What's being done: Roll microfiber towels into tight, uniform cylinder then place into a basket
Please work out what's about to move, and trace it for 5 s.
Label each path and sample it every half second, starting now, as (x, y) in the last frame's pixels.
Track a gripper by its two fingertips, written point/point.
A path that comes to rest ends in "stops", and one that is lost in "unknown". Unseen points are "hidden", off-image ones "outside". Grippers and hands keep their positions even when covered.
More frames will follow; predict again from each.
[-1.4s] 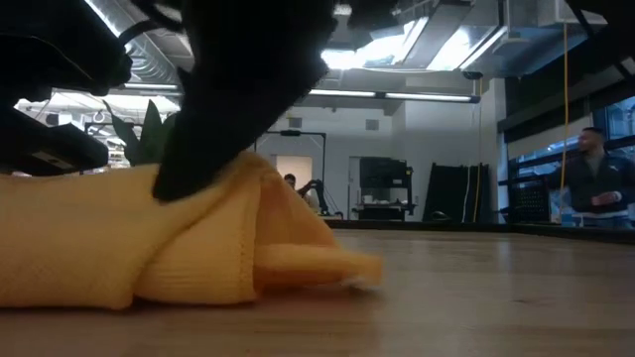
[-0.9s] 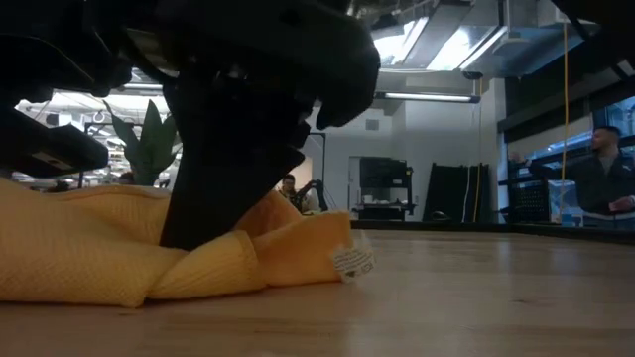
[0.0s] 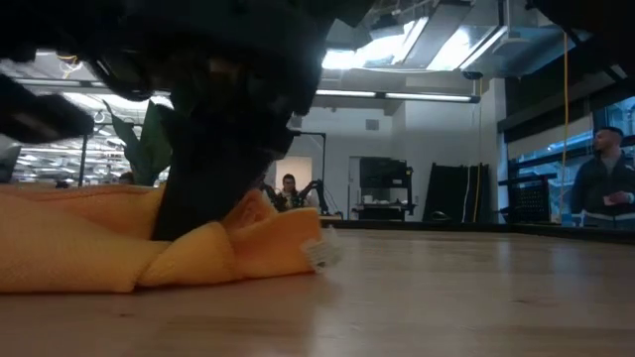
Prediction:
orange microfiber towel: (139, 239) (163, 228) (224, 189) (340, 111) hidden hidden hidden hidden hidden hidden hidden
robot's right gripper: (187, 309)/(188, 307) (207, 275)/(208, 274) (261, 186)/(262, 187) (385, 64)/(384, 66) outside outside outside outside outside outside outside

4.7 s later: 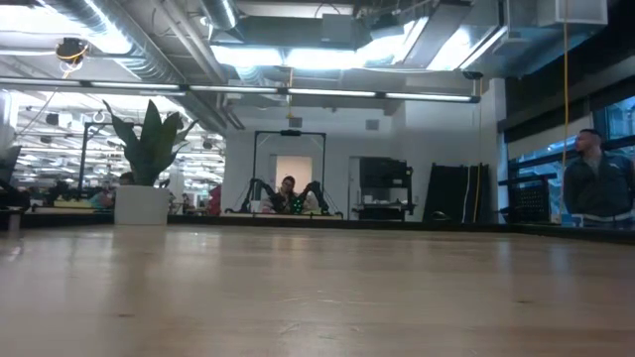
robot's left gripper: outside outside outside outside (128, 7)/(128, 7) (140, 66)/(140, 66) stops
robot's right gripper: outside outside outside outside outside (563, 73)/(562, 74) (572, 79)/(570, 80) (546, 85)/(545, 86) stops

